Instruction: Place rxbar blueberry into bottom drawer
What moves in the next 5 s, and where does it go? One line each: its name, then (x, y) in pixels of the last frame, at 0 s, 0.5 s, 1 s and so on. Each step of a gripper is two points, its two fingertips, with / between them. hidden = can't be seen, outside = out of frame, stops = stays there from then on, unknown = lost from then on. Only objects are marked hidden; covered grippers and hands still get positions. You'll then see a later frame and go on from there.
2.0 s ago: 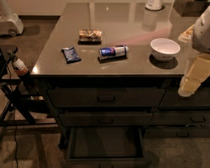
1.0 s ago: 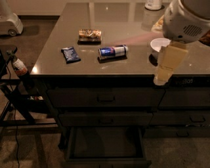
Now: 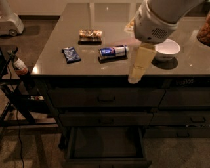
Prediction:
robot gripper with yellow fingers: (133, 81)/(125, 31) (117, 79)/(108, 31) (110, 77)/(99, 30) (103, 72)/(92, 27) (97, 67)/(85, 24) (93, 62)/(80, 21) (81, 49)/(66, 13) (79, 53)/(65, 18) (80, 57)/(67, 25) (82, 59)/(69, 29) (76, 60)/(64, 29)

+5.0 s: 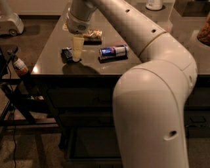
robot gripper with yellow fingers: (76, 60)/(64, 29) (68, 57)/(54, 27) (66, 56)/(53, 26) (68, 59)/(56, 29) (73, 64)/(62, 35) (74, 66)/(64, 36) (75, 63)/(65, 34) (74, 63)/(64, 33) (73, 63)/(62, 34) (73, 64)/(61, 35) (71, 61)/(62, 39)

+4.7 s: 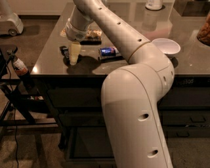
blue rxbar snack bar: (71, 55) (70, 53) (70, 51) (69, 48) (68, 48) (69, 48) (73, 48) (75, 53) (75, 59) (76, 66) (77, 74)
robot gripper with yellow fingers: (73, 64)/(61, 35) (70, 60)/(62, 40) (67, 55)/(63, 46) (66, 52)/(64, 48) (66, 52)/(64, 48) (67, 52)/(65, 48) (70, 52)/(68, 48) (72, 57)/(70, 53) (72, 64)/(70, 60) (72, 71)/(70, 67) (73, 81)/(71, 77)

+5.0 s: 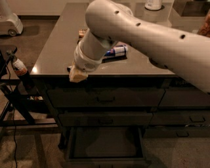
blue rxbar snack bar: (77, 74) (80, 80) (84, 92) (87, 103) (88, 106) (87, 117) (87, 123) (88, 124) (89, 128) (92, 130) (95, 133)
robot gripper with yellow fingers: (73, 81)/(71, 77) (75, 87)/(73, 83) (78, 93)/(76, 89) (79, 99)/(77, 95) (80, 105)/(78, 102) (81, 111)/(79, 107) (83, 117)/(81, 114) (84, 120)/(82, 117) (86, 123)/(84, 120) (90, 127)/(88, 124) (92, 130)/(91, 128)

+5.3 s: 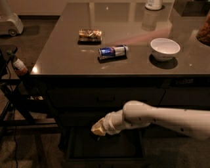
blue rxbar snack bar: (95, 136) (99, 140) (101, 141) (105, 142) (108, 142) (108, 142) (105, 141) (104, 141) (101, 142) (98, 144) (96, 145)
robot gripper with yellow fingers: (93, 133)/(92, 130) (98, 137)/(97, 135) (100, 139)/(99, 136) (104, 139)/(104, 137) (108, 139)/(107, 137) (107, 139)/(106, 137) (105, 139)/(104, 136) (103, 138)/(103, 136) (100, 141)/(99, 138) (96, 143)/(96, 141) (95, 144)/(95, 141)

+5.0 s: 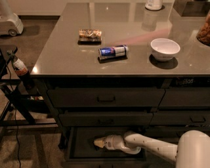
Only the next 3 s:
blue rxbar snack bar: (96, 145) (97, 146) (97, 146) (98, 148) (98, 151) (99, 151) (100, 152)
robot gripper with yellow fingers: (95, 144)/(95, 141) (96, 144)/(96, 142) (97, 144)/(97, 142) (98, 145)/(98, 143) (102, 147)/(102, 144) (103, 147)/(103, 145) (105, 148)/(105, 145)

